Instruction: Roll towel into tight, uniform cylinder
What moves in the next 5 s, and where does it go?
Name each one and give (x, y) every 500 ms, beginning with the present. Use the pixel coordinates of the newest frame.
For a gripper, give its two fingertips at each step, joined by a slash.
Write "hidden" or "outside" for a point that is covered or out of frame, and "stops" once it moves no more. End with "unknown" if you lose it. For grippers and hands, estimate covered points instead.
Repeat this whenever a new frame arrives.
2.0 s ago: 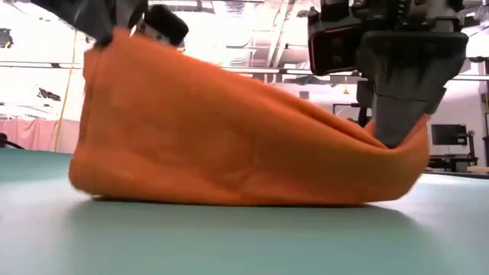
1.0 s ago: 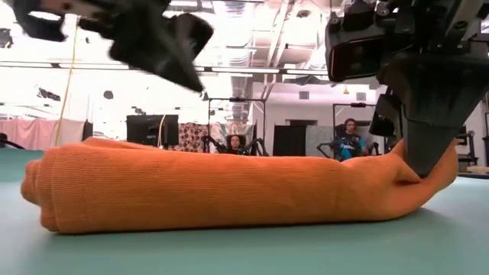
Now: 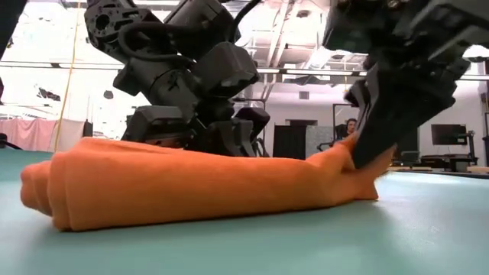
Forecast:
orange towel: (197, 186) (215, 189) (194, 196) (198, 190) (201, 189) (202, 189) (216, 186) (231, 187) (240, 188) (244, 189) (246, 193)
left gripper: (228, 170)/(249, 168) (237, 172)/(254, 170) (212, 175)/(226, 172) (223, 174)/(233, 172) (214, 147)/(222, 143) (197, 114)/(204, 108) (169, 138)/(176, 134) (140, 162)/(150, 159) (139, 143)/(150, 140) (167, 111)/(172, 107) (151, 185)/(160, 183)
right gripper: (358, 168)/(354, 158) (398, 193)/(391, 179) (415, 209)/(400, 192) (411, 193)/(373, 172) (353, 183)/(323, 169) (282, 178)/(269, 172) (280, 178)/(271, 174) (303, 177)/(294, 173) (317, 176)/(308, 171) (315, 176)/(306, 170) (323, 173)/(311, 166)

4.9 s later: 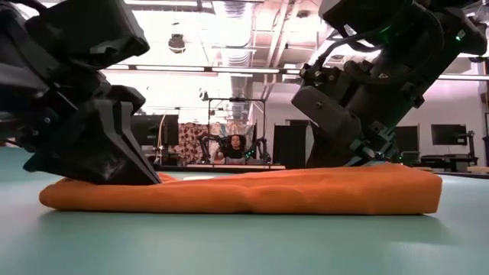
orange towel: (247, 192) (240, 193) (235, 193) (235, 193) (232, 195) (229, 192) (231, 192) (227, 193) (226, 194) (225, 192) (224, 189)
left gripper: (154, 185)/(162, 183) (142, 185)/(151, 183) (133, 185)/(142, 183) (133, 185)/(141, 183) (133, 185)/(142, 183) (138, 185)/(147, 183) (138, 185)/(146, 183) (137, 185)/(146, 183) (136, 185)/(145, 183) stops
right gripper: (315, 176)/(306, 170) (355, 160)/(333, 149) (386, 157)/(351, 136) (385, 203)/(330, 157) (393, 215)/(335, 167) (387, 205)/(337, 162) (385, 194)/(327, 146) (350, 213)/(299, 173) (336, 213)/(302, 174) (328, 209)/(313, 178) (322, 203)/(330, 183)

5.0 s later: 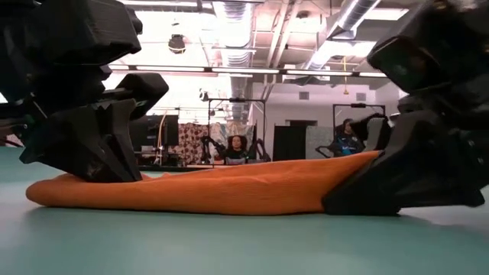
orange towel: (224, 189) (208, 183) (225, 183) (242, 182) (260, 182) (260, 182) (267, 182) (281, 182) (282, 181) (258, 175) (217, 173)
left gripper: (133, 183)/(143, 180) (65, 183)/(83, 180) (102, 173)/(117, 170) (140, 162)/(151, 159) (177, 151)/(186, 148) (185, 163)/(198, 160) (190, 170)/(206, 167) (186, 172)/(203, 169) (174, 172)/(191, 169) (156, 173)/(175, 170) (138, 169)/(156, 166)
right gripper: (322, 203)/(330, 183) (312, 180)/(320, 168) (337, 186)/(341, 174) (362, 193)/(361, 181) (387, 199)/(382, 187) (379, 198)/(377, 186) (383, 194)/(383, 182) (401, 189)/(400, 178) (411, 192)/(407, 180) (391, 181)/(387, 171) (344, 153)/(341, 148)

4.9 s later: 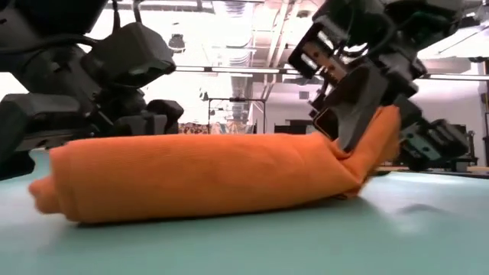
orange towel: (215, 173) (225, 173) (229, 172) (223, 174) (220, 174) (217, 174) (212, 175) stops
left gripper: (139, 177)/(159, 174) (136, 137)/(146, 132) (125, 121)/(133, 112) (117, 176)/(128, 167) (125, 143)/(135, 135) (128, 138)/(138, 131) (112, 179)/(125, 170) stops
right gripper: (345, 151)/(342, 146) (338, 161)/(336, 154) (323, 168)/(322, 161) (319, 169)/(318, 162) (316, 169)/(316, 162) (312, 167)/(313, 160) (306, 164)/(309, 157) (302, 158)/(319, 156) (317, 124)/(332, 121) (269, 105)/(271, 99) (210, 146)/(196, 137)

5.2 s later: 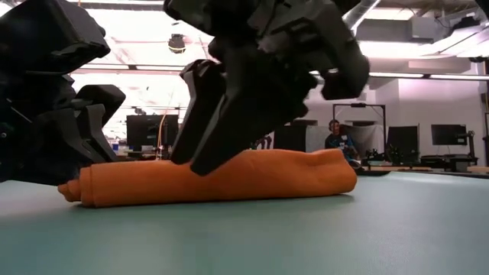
orange towel: (212, 177) (212, 177) (212, 177) (212, 177) (211, 171) (208, 166) (206, 174) (226, 170) stops
left gripper: (112, 178)/(125, 170) (112, 178)/(125, 170) (112, 178)/(125, 170) (112, 178)/(125, 170) (110, 180)/(125, 172) (99, 185)/(117, 176) (76, 189)/(96, 179) (45, 129)/(55, 123) (96, 106)/(105, 98) (140, 93)/(147, 84) (150, 123)/(158, 116)
right gripper: (197, 173)/(175, 162) (193, 173)/(173, 160) (189, 173)/(171, 159) (191, 193)/(183, 169) (193, 188)/(196, 170) (187, 172)/(193, 158) (187, 186)/(193, 171) (205, 185)/(208, 172) (206, 181)/(209, 169) stops

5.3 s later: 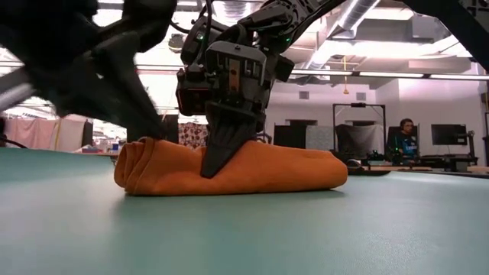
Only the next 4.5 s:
orange towel: (229, 169) (230, 170) (228, 173) (225, 175) (221, 176) (219, 176) (217, 177) (219, 175) (225, 175) (230, 180)
left gripper: (157, 141)/(165, 135) (165, 164)/(173, 160) (159, 169)/(167, 166) (147, 175)/(157, 170) (133, 176)/(151, 170) (121, 173)/(145, 168) (114, 169)/(135, 163) (127, 133)/(140, 126) (164, 113)/(170, 106) (166, 169)/(172, 163)
right gripper: (206, 176)/(209, 166) (205, 176)/(209, 166) (202, 178)/(209, 167) (197, 163)/(215, 159) (231, 138)/(237, 132) (248, 128)/(245, 125) (272, 175)/(265, 171) (286, 186)/(277, 181) (288, 185)/(280, 181) (289, 184)/(281, 180)

